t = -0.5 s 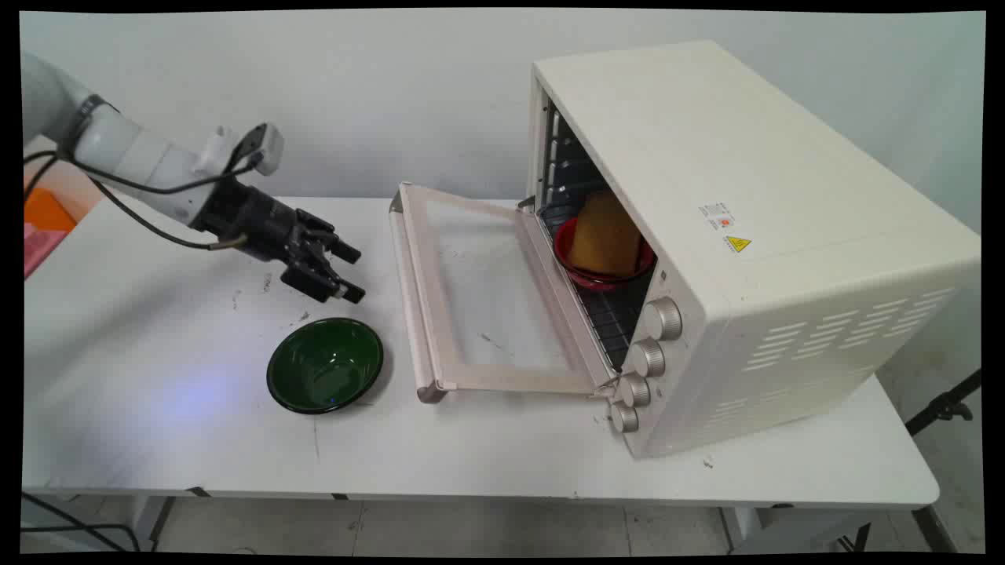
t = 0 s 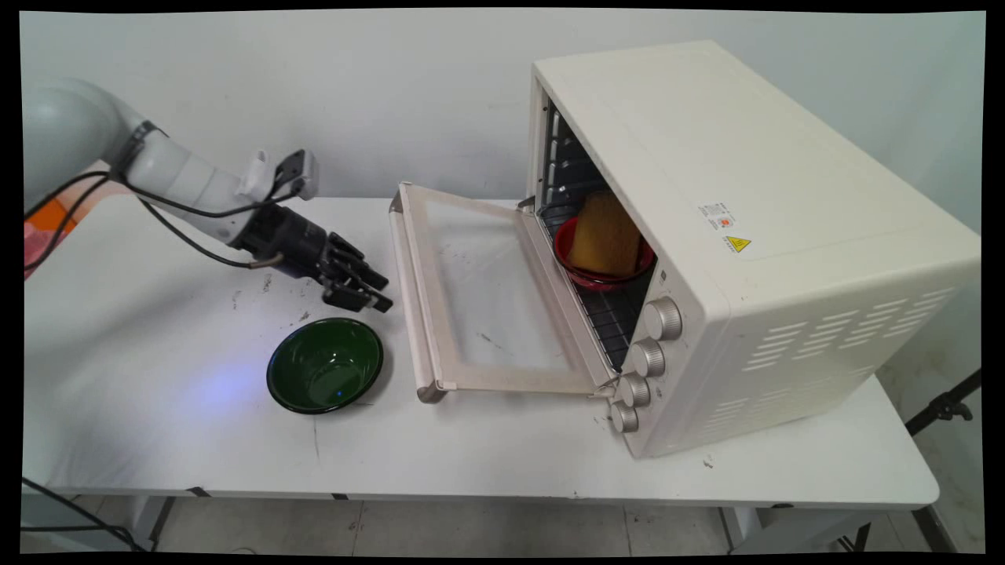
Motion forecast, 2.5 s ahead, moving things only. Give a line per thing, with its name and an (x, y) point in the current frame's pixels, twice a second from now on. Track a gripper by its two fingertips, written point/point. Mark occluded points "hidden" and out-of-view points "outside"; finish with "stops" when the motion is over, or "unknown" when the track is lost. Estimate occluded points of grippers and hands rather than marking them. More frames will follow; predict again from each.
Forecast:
oven door with glass window: (484, 292) (484, 292) (485, 291) (492, 281) (509, 265) (528, 251)
black robot gripper: (386, 284)/(389, 306) (404, 300)/(404, 310) (417, 304)/(414, 313) (440, 285)/(437, 293) (464, 251)/(462, 261) (488, 218)/(485, 228)

